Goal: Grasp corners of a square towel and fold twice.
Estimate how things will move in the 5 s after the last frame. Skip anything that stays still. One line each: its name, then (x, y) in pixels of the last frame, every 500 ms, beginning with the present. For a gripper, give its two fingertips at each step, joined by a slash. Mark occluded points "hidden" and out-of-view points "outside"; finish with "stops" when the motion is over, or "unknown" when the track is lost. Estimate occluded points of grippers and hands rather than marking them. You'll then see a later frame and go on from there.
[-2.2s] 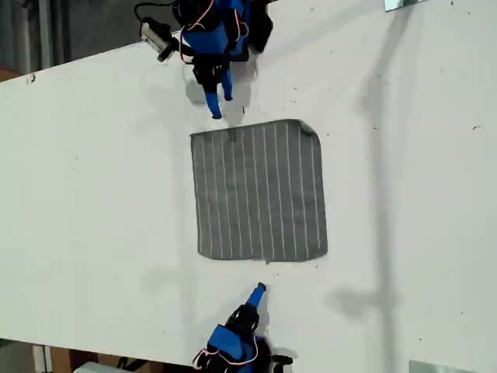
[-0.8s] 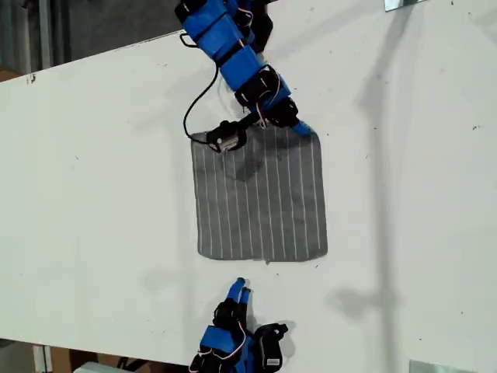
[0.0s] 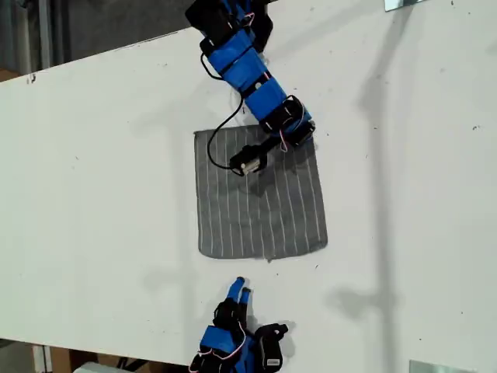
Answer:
gray striped towel: (259, 191) (259, 191) (260, 191) (260, 190) (260, 191) (262, 191) (262, 193) (260, 195) (238, 198) (219, 198) (215, 196)
robot's left gripper: (248, 287)/(245, 281) (261, 286)/(263, 271) (310, 271)/(316, 253) (320, 258)/(327, 241) (317, 250)/(323, 234) (319, 250)/(322, 239) (322, 247)/(322, 246) (308, 252)/(308, 252) (242, 254)/(242, 254) (197, 250)/(197, 250) (196, 245)/(196, 245)
robot's right gripper: (302, 132)/(302, 132) (302, 132)/(302, 132) (303, 132)/(302, 131) (303, 131)/(303, 131) (303, 131)/(303, 131) (303, 132)/(303, 132) (304, 134)/(304, 134) (296, 134)/(296, 134) (234, 152)/(233, 152) (188, 150)/(188, 149) (190, 143)/(190, 142)

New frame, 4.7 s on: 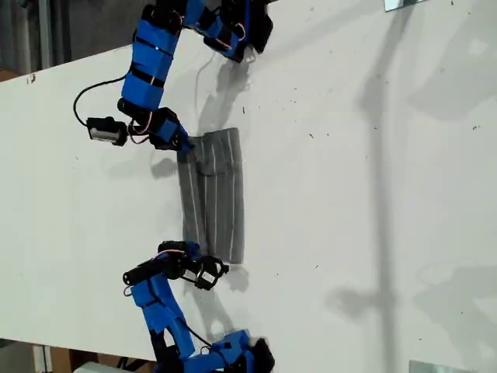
gray striped towel: (213, 197) (216, 196) (224, 195) (226, 194) (221, 196) (225, 202) (224, 203) (223, 204) (222, 202) (221, 196) (220, 191)
robot's left gripper: (195, 248)/(195, 248) (202, 246)/(202, 246) (231, 248)/(231, 247) (236, 247)/(236, 247) (221, 257)/(221, 257) (224, 262)/(224, 261) (221, 250)/(228, 229) (220, 266)/(226, 247) (220, 271)/(226, 252) (234, 252)/(241, 234) (236, 230)/(241, 219)
robot's right gripper: (187, 144)/(187, 144) (196, 139)/(196, 139) (230, 130)/(230, 130) (235, 127)/(235, 127) (236, 131)/(236, 131) (239, 124)/(239, 123) (233, 128)/(228, 106) (227, 141)/(219, 120) (220, 140)/(219, 137) stops

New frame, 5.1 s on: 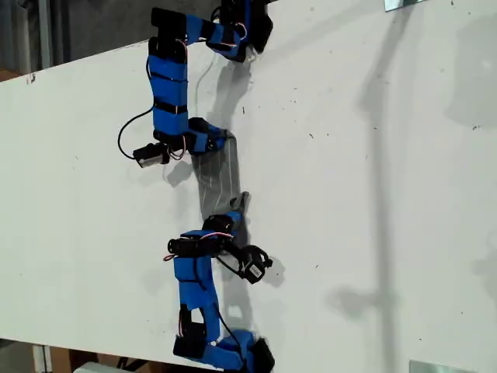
robot's left gripper: (236, 228)/(240, 218) (247, 218)/(251, 210) (246, 211)/(257, 203) (233, 219)/(246, 215) (229, 217)/(242, 214) (227, 214)/(240, 212) (230, 215)/(241, 212) (230, 216)/(230, 216) (230, 227)/(230, 227) (230, 249)/(230, 249) (231, 258)/(231, 258)

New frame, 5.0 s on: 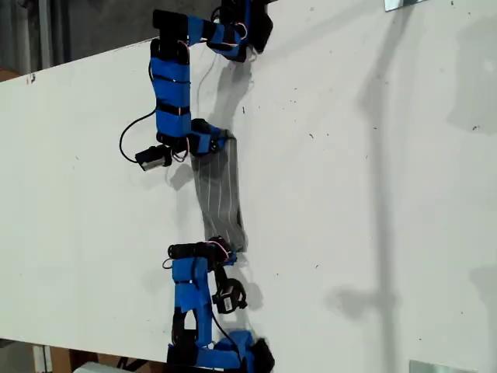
gray striped towel: (219, 193) (222, 194) (223, 194) (224, 194) (224, 193) (219, 186) (214, 162) (215, 150) (215, 161) (209, 177) (202, 183)
robot's left gripper: (231, 258)/(231, 258) (227, 258)/(237, 250) (206, 254)/(214, 241) (205, 260)/(211, 246) (223, 259)/(230, 246) (238, 261)/(245, 249) (245, 281)/(248, 270) (247, 285)/(248, 274) (225, 289)/(225, 277) (219, 287)/(217, 277) (219, 287)/(217, 276)
robot's right gripper: (223, 137)/(223, 137) (224, 135)/(220, 124) (225, 135)/(220, 122) (224, 131)/(216, 111) (215, 126)/(209, 102) (212, 133)/(207, 116) (216, 105)/(216, 105) (216, 101)/(216, 100) (211, 146)/(211, 146) (211, 184)/(211, 183) (187, 189)/(187, 188)

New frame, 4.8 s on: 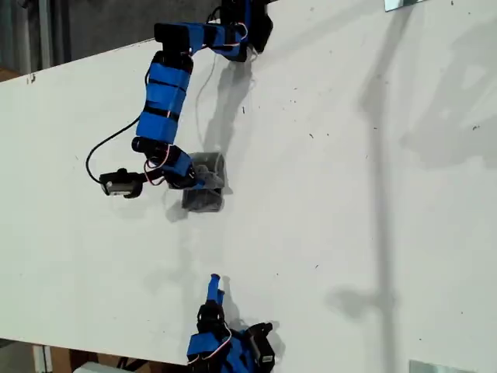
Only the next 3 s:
gray striped towel: (203, 182) (201, 186) (198, 189) (196, 193) stops
robot's left gripper: (219, 287)/(217, 276) (219, 287)/(217, 276) (219, 287)/(217, 276) (218, 287)/(217, 276) (234, 284)/(234, 275) (255, 287)/(253, 280) (253, 286)/(257, 283)
robot's right gripper: (195, 187)/(195, 187) (186, 192)/(186, 192) (184, 193)/(179, 173) (183, 182)/(178, 161) (239, 136)/(236, 122) (260, 98)/(259, 89) (272, 87)/(269, 80)

